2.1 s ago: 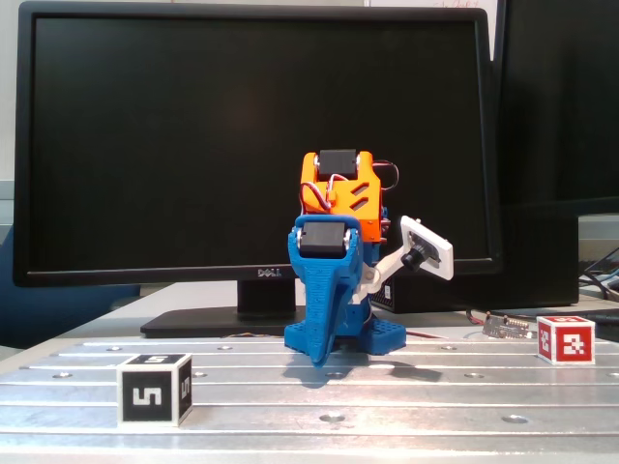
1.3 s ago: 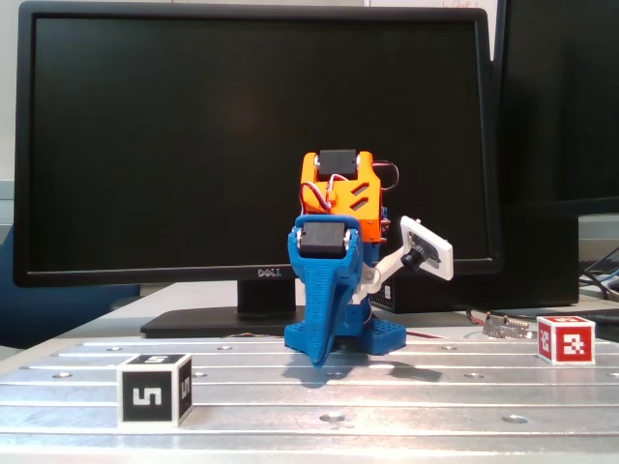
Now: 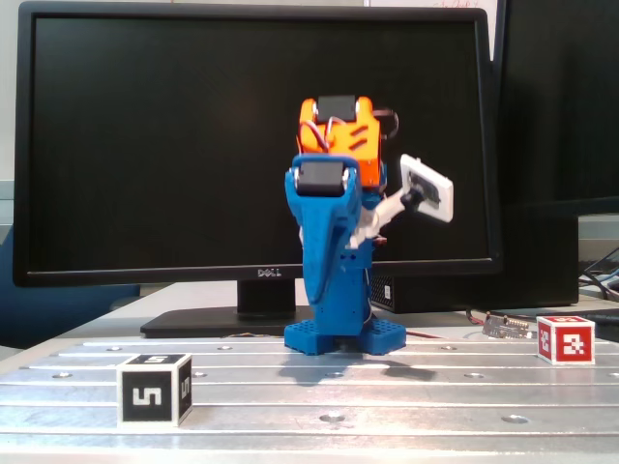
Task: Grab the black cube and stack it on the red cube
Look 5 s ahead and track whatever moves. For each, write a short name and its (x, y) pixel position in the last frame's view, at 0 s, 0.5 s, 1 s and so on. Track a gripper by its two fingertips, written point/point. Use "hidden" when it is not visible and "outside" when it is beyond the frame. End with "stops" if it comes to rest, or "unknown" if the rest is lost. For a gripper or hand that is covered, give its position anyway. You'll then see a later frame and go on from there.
blue robot gripper: (313, 303)/(315, 299) (304, 266)/(309, 265) (236, 292)/(248, 299) (206, 286)/(220, 290) (170, 308)/(184, 313) (147, 322)/(161, 327) (145, 328)/(159, 334) (168, 338)/(182, 342) (157, 336)/(196, 338) (119, 339)/(200, 340) (113, 344)/(200, 345)

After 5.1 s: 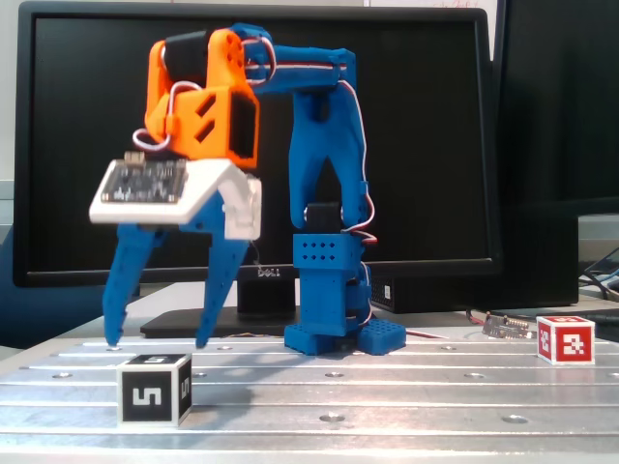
black cube with white markers: (155, 390) (154, 390) (149, 390) (144, 390) (142, 390) (141, 390) (143, 390) (145, 389) (149, 389) (153, 388) (155, 386)
blue robot gripper: (112, 344)/(200, 346) (109, 365)/(197, 366) (100, 374)/(188, 375) (93, 383)/(180, 384) (95, 388)/(182, 389) (98, 397)/(185, 398) (98, 409)/(185, 410) (96, 406)/(182, 406) (104, 407)/(185, 406) (112, 408)/(188, 406) (116, 406)/(190, 403)

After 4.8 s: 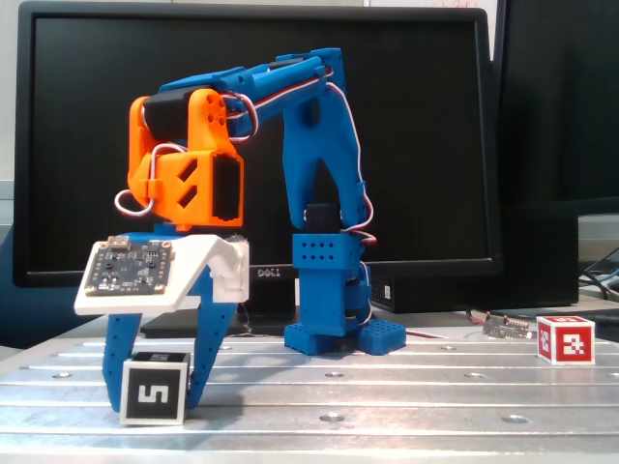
black cube with white markers: (156, 388) (161, 363) (227, 278) (386, 258) (457, 256) (528, 253) (557, 257) (561, 269) (570, 280) (569, 285) (564, 292)
blue robot gripper: (117, 409)/(191, 406) (121, 381)/(196, 379) (185, 297)/(262, 294) (337, 275)/(416, 273) (412, 273)/(484, 269) (488, 270)/(553, 266) (522, 275)/(580, 271) (529, 287)/(584, 281) (540, 296)/(594, 290) (539, 302)/(593, 295) (533, 308)/(587, 302)

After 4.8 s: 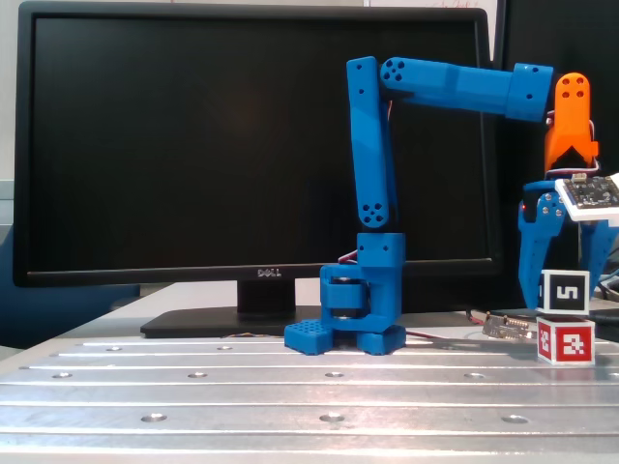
blue robot gripper: (531, 307)/(585, 302) (536, 309)/(589, 303) (538, 311)/(591, 305) (535, 315)/(588, 308) (539, 315)/(592, 308) (537, 315)/(592, 308) (530, 313)/(591, 307) (510, 305)/(593, 301) (496, 282)/(581, 280) (485, 260)/(568, 254) (476, 254)/(549, 249)

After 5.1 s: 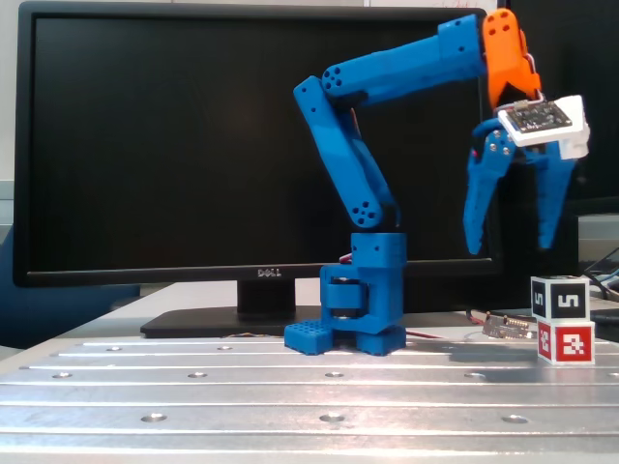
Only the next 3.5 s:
blue robot gripper: (474, 253)/(545, 248) (431, 256)/(455, 256) (376, 245)/(385, 246) (360, 237)/(364, 238) (347, 247)/(350, 248) (332, 262)/(336, 262) (327, 292)/(330, 290) (328, 333)/(331, 328)

